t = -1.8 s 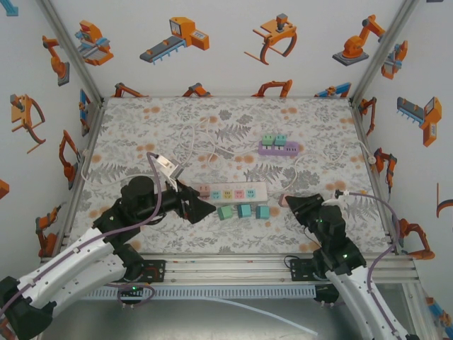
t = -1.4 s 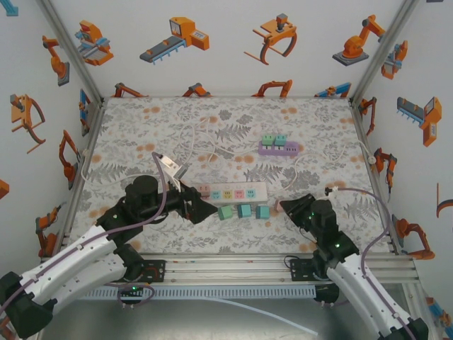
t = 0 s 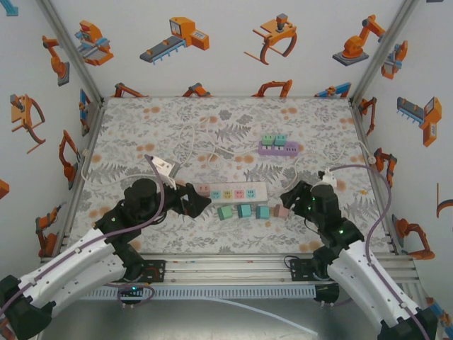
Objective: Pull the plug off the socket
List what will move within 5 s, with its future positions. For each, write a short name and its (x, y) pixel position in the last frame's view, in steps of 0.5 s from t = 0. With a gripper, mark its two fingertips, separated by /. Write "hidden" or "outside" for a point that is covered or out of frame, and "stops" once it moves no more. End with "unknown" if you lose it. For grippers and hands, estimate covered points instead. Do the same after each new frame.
pink plug: (204, 191) (204, 191) (204, 191) (204, 191) (204, 191) (204, 192) (204, 193) (203, 190) (204, 178) (227, 164) (284, 162)
robot's left gripper: (189, 179)/(208, 189) (162, 182)/(185, 181) (153, 193)/(175, 185) (155, 193)/(177, 185) (157, 195)/(179, 187) (162, 197)/(183, 189) (164, 195)/(185, 188) (165, 194)/(186, 186) (164, 195)/(185, 187) (165, 184)/(184, 178) (187, 184)/(202, 189)
robot's right gripper: (290, 186)/(301, 191) (261, 167)/(273, 160) (227, 181)/(232, 161) (199, 196)/(199, 179) (196, 194)/(196, 184) (194, 193)/(195, 185) (193, 193)/(194, 186) (193, 191)/(193, 184) (192, 180)/(194, 172) (220, 146)/(226, 143) (293, 151)/(296, 156)

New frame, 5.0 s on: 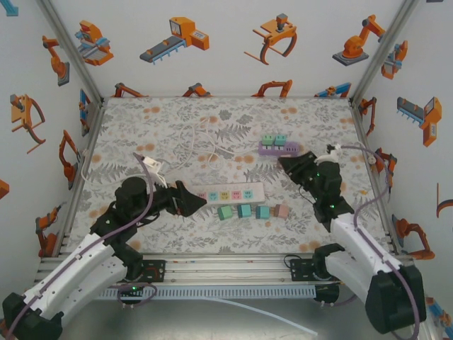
pink plug: (285, 162) (305, 187) (300, 207) stops
teal plug: (280, 140) (280, 140) (280, 140) (280, 140) (280, 140) (280, 140) (279, 141) (276, 142) (254, 148) (234, 161) (231, 165)
green plug: (268, 140) (268, 140) (268, 140) (268, 140) (268, 140) (267, 140) (267, 141) (263, 142) (241, 149) (222, 161) (218, 165)
purple power strip: (278, 149) (278, 149) (278, 149) (278, 149) (278, 149) (278, 149) (278, 149) (275, 150) (253, 157) (235, 169) (231, 173)
robot's left gripper: (186, 184)/(201, 189) (197, 184)/(210, 196) (203, 187)/(216, 199) (204, 185)/(218, 196) (201, 179)/(218, 188) (203, 161)/(225, 165) (228, 126)/(249, 121) (235, 141)/(252, 136) (220, 150)/(233, 144) (199, 164)/(212, 159) (190, 164)/(206, 159)
robot's right gripper: (292, 151)/(295, 155) (318, 175)/(320, 181) (306, 199)/(309, 205) (305, 200)/(310, 210) (319, 172)/(325, 182) (319, 138)/(327, 147) (307, 125)/(315, 131) (295, 132)/(303, 137) (270, 137)/(277, 142) (249, 148)/(257, 152) (249, 141)/(258, 142)

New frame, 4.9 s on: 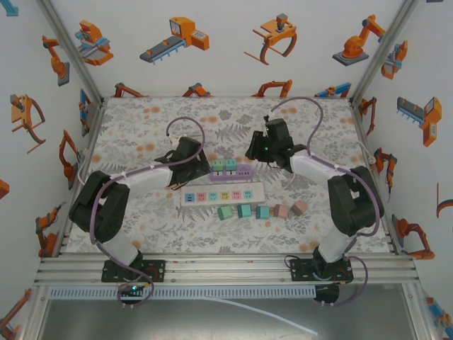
teal plug: (231, 165) (231, 165) (231, 165) (231, 165) (229, 164) (229, 163) (228, 162) (227, 160) (234, 154) (248, 151) (272, 184)
robot's left gripper: (191, 166)/(206, 160) (195, 153)/(211, 150) (196, 160)/(213, 158) (200, 167)/(216, 165) (198, 165)/(214, 162) (199, 165)/(214, 162) (198, 165)/(213, 161) (198, 165)/(213, 161) (194, 166)/(210, 162) (196, 152)/(215, 153) (218, 172)/(229, 190)
robot's right gripper: (250, 143)/(259, 145) (235, 154)/(239, 142) (227, 166)/(227, 154) (224, 167)/(223, 158) (221, 165)/(221, 157) (220, 162)/(220, 155) (219, 160)/(220, 154) (220, 160)/(220, 153) (222, 150)/(225, 144) (249, 136)/(255, 135) (283, 167)/(289, 169)

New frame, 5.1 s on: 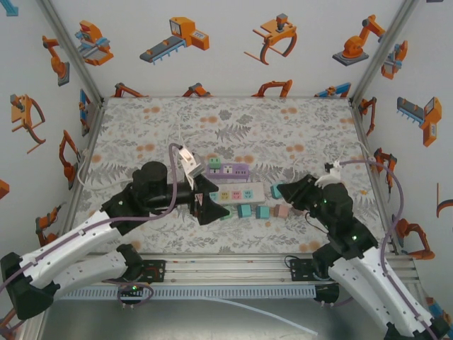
teal plug: (277, 191) (278, 206) (279, 220) (281, 224) stops
robot's left gripper: (220, 180)/(229, 202) (219, 204)/(228, 228) (217, 201)/(228, 224) (216, 200)/(228, 222) (196, 188)/(216, 203) (166, 177)/(190, 177) (164, 170)/(185, 161) (174, 166)/(193, 156) (182, 164)/(198, 156) (190, 163)/(205, 158) (193, 162)/(207, 158)
robot's right gripper: (288, 176)/(293, 179) (288, 206)/(293, 211) (287, 208)/(292, 213) (291, 209)/(298, 215) (295, 194)/(303, 198) (257, 159)/(265, 153) (222, 151)/(226, 136) (208, 163)/(208, 149) (206, 164)/(206, 155) stops

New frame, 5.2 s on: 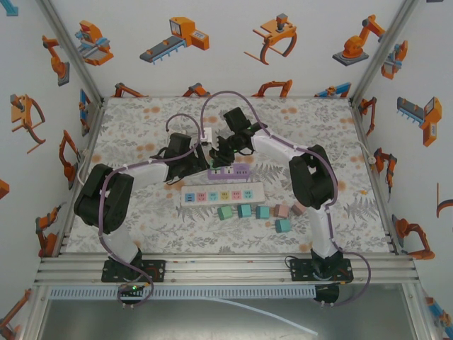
green plug: (215, 162) (215, 161) (216, 156) (219, 152) (230, 161) (249, 190) (257, 215) (259, 225) (260, 228) stops
robot's left gripper: (193, 162)/(206, 158) (192, 162)/(206, 158) (193, 163)/(206, 159) (192, 157)/(205, 154) (194, 154)/(205, 161) (213, 184)/(219, 205) (220, 213)/(231, 234) (216, 210)/(230, 230) (214, 207)/(229, 227) (208, 203)/(225, 222) (158, 180)/(186, 182)
robot's right gripper: (206, 162)/(206, 155) (205, 160)/(206, 153) (205, 153)/(206, 146) (209, 144)/(212, 137) (228, 142)/(233, 139) (262, 174)/(266, 175) (264, 204)/(268, 208) (265, 212)/(270, 215) (268, 214)/(277, 219) (275, 194)/(286, 199) (294, 162)/(321, 169)

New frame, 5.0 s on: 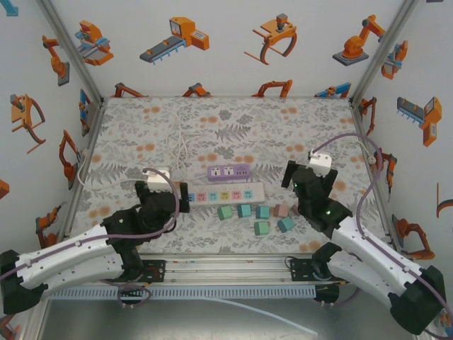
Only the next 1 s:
robot's left gripper: (156, 180)/(185, 181) (108, 183)/(134, 172) (114, 170)/(139, 164)
robot's right gripper: (295, 162)/(322, 169) (324, 159)/(348, 170) (310, 162)/(334, 167)

